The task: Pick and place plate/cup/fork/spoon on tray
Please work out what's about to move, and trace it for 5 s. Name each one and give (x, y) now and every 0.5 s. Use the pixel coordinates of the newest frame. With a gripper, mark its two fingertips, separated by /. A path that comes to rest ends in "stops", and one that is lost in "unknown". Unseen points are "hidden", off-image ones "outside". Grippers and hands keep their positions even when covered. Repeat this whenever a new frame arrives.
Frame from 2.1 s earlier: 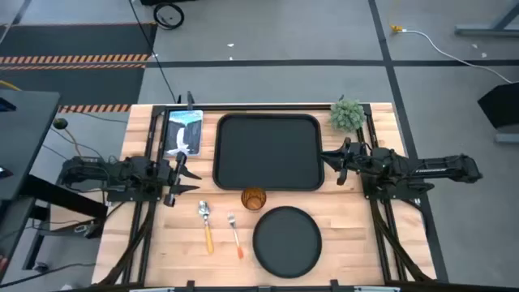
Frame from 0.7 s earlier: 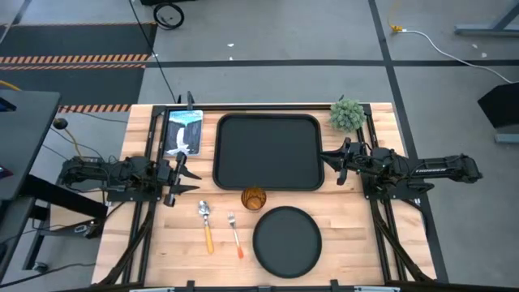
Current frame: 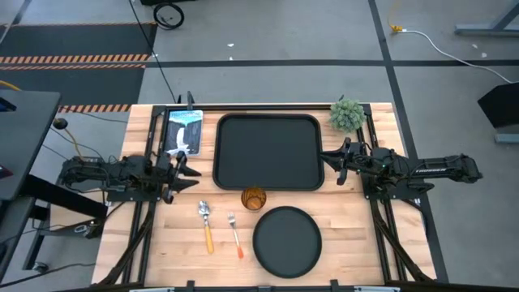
amber plastic cup: (254, 199) (254, 199) (254, 199) (254, 199) (254, 199) (254, 198) (253, 198) (253, 197) (267, 173) (285, 143) (292, 134)
robot's left gripper: (201, 175)/(199, 182) (196, 170)/(194, 177) (208, 168)/(207, 174) (222, 170)/(222, 178) (243, 175)/(245, 184) (251, 180)/(255, 190) (251, 182)/(255, 190) (251, 187)/(251, 187) (256, 172)/(256, 172) (279, 130)/(279, 131) (290, 118)/(290, 118)

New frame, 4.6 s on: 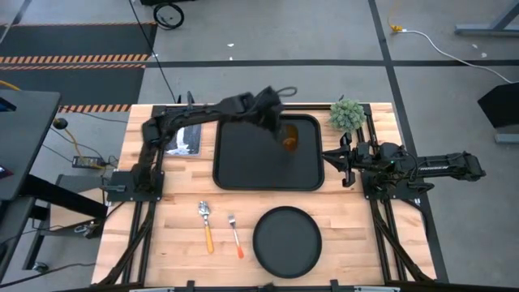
amber plastic cup: (289, 137) (293, 133) (298, 128) (298, 128) (301, 127) (305, 125) stops
robot's left gripper: (284, 124)/(284, 125) (290, 119)/(290, 119) (290, 111)/(294, 117) (281, 133)/(284, 139) (291, 129)/(295, 135) (289, 133)/(292, 138) (282, 162)/(283, 165) (270, 191)/(270, 193) (262, 210)/(264, 214) (262, 210)/(267, 216) (254, 218)/(261, 224)

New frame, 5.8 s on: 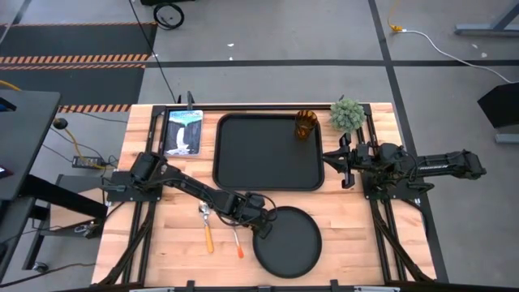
round black plate: (287, 242) (285, 243) (282, 236) (278, 216) (273, 197) (272, 187) (272, 180) (273, 172) (273, 165) (273, 158) (274, 155)
robot's left gripper: (256, 220)/(263, 225) (259, 220)/(261, 222) (261, 219)/(262, 219) (255, 193)/(255, 193) (253, 171)/(253, 172) (253, 155)/(254, 156) (252, 154)/(253, 155) (252, 154)/(252, 155) (251, 150)/(252, 150) (246, 140)/(246, 140) (246, 136)/(249, 138)
robot's right gripper: (322, 158)/(322, 155) (322, 158)/(322, 155) (322, 158)/(322, 155) (323, 156)/(323, 153) (322, 155)/(322, 152) (322, 151)/(322, 148) (320, 151)/(320, 148) (320, 151)/(320, 148) (320, 150)/(320, 147) (321, 150)/(321, 146) (320, 146)/(321, 143)

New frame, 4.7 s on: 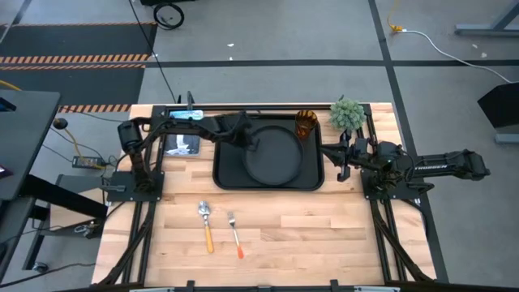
round black plate: (273, 155) (274, 155) (274, 156) (274, 156) (274, 156) (275, 156) (279, 157) (286, 159) stops
robot's left gripper: (248, 142)/(249, 142) (244, 132)/(248, 135) (246, 135)/(251, 140) (242, 138)/(246, 144) (240, 134)/(243, 139) (236, 139)/(239, 145) (246, 151)/(249, 156) (253, 157)/(256, 162) (252, 167)/(257, 171) (258, 193)/(263, 196) (257, 222)/(261, 223)
robot's right gripper: (320, 149)/(321, 146) (322, 140)/(323, 137) (327, 131)/(328, 129) (329, 129)/(330, 127) (328, 131)/(329, 129) (325, 137)/(326, 135) (325, 138)/(325, 135) (324, 142)/(324, 139) (321, 146)/(322, 143) (319, 158)/(319, 155) (320, 166)/(319, 162)

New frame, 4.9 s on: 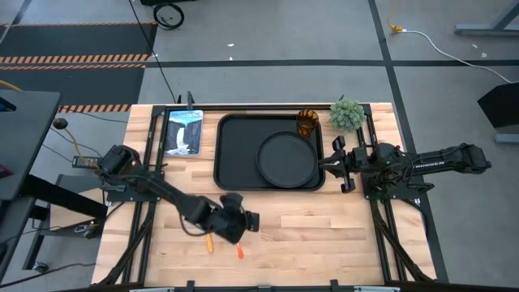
fork with orange handle: (236, 236) (236, 236) (236, 236) (236, 236) (235, 237) (233, 236) (238, 190) (249, 152) (249, 157) stops
robot's left gripper: (254, 218)/(259, 219) (249, 233)/(251, 233) (229, 235)/(237, 234) (231, 232)/(237, 231) (233, 233)/(235, 233) (234, 230)/(235, 230) (241, 187)/(241, 187) (250, 148)/(251, 148) (249, 153)/(250, 153) (245, 156)/(249, 156) (243, 190)/(246, 191)

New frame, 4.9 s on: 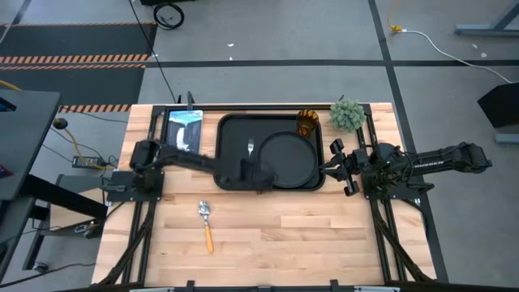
spoon with yellow handle: (207, 226) (207, 226) (207, 226) (207, 226) (207, 226) hidden hidden hidden (227, 178) (233, 161) (239, 150)
robot's left gripper: (248, 180)/(252, 181) (215, 213)/(218, 213) (203, 218)/(203, 218) (208, 225)/(210, 224) (202, 229)/(209, 228) (204, 229)/(210, 228) (205, 229)/(208, 229) (202, 224)/(205, 224) (213, 198)/(217, 198) (236, 155)/(238, 156) (235, 157)/(238, 157)

